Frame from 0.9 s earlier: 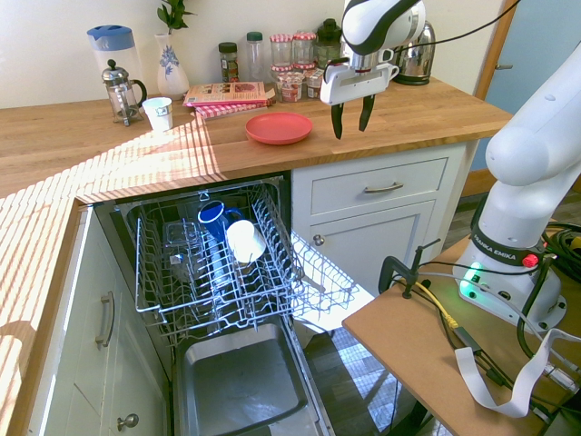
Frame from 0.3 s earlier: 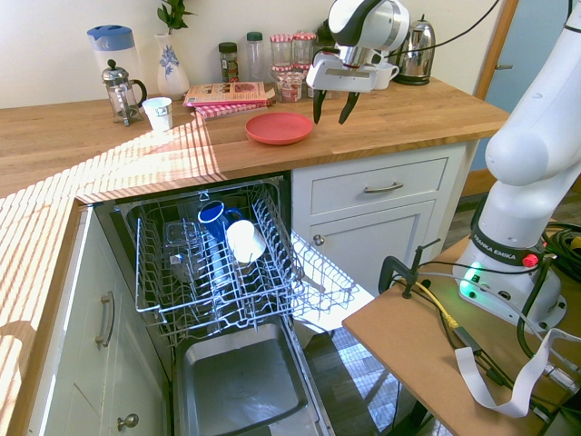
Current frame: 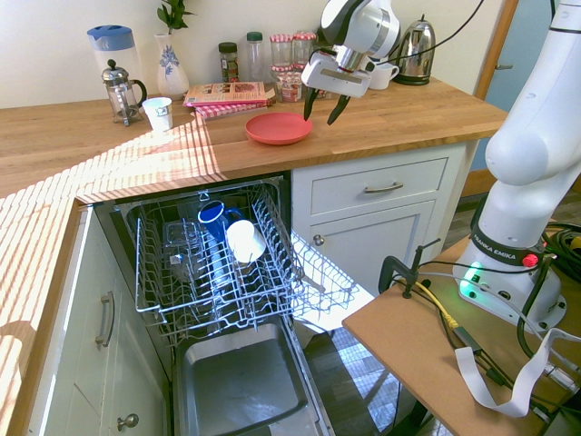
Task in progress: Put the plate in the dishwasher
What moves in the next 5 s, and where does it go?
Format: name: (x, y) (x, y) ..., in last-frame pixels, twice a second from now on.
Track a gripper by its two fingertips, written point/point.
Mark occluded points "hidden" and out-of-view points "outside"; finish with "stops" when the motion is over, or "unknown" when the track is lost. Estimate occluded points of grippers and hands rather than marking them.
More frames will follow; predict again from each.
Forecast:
red plate: (279, 128) (278, 128) (271, 130) (265, 131) (248, 123) (168, 108) (163, 182) (189, 214) (195, 236) (208, 268) (218, 279)
gripper: (329, 122)/(307, 117) (310, 121)/(289, 115) (301, 127)/(287, 122) (296, 129)/(290, 127) (274, 109)/(274, 109) (167, 75)/(167, 75) (162, 134)/(162, 134) (172, 181)/(172, 181) (169, 211)/(169, 211) (176, 237)/(176, 237) (182, 246)/(182, 246)

